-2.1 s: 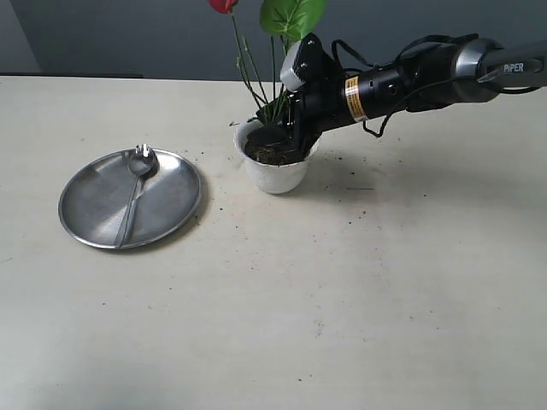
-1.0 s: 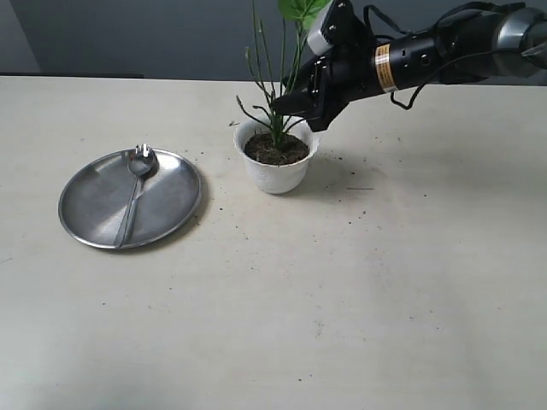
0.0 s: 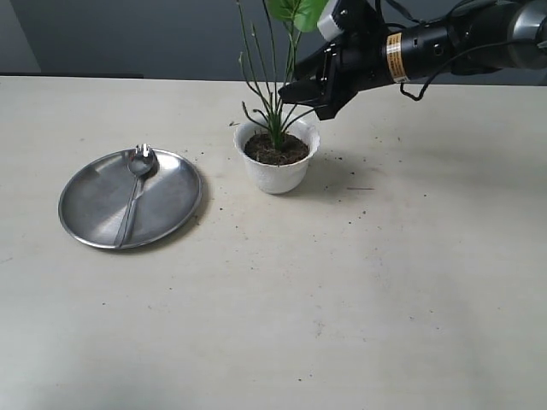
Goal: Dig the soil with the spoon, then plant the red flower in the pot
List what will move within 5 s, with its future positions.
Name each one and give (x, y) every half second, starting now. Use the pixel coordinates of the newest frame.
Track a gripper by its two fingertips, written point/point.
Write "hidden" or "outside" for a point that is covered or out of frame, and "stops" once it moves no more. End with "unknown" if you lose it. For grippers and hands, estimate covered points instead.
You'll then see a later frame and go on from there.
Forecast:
black robot gripper: (279, 92)/(292, 69) (291, 77)/(304, 54) (314, 54)/(327, 32) (337, 21)/(350, 12) (351, 2)/(364, 0) outside outside outside outside outside outside

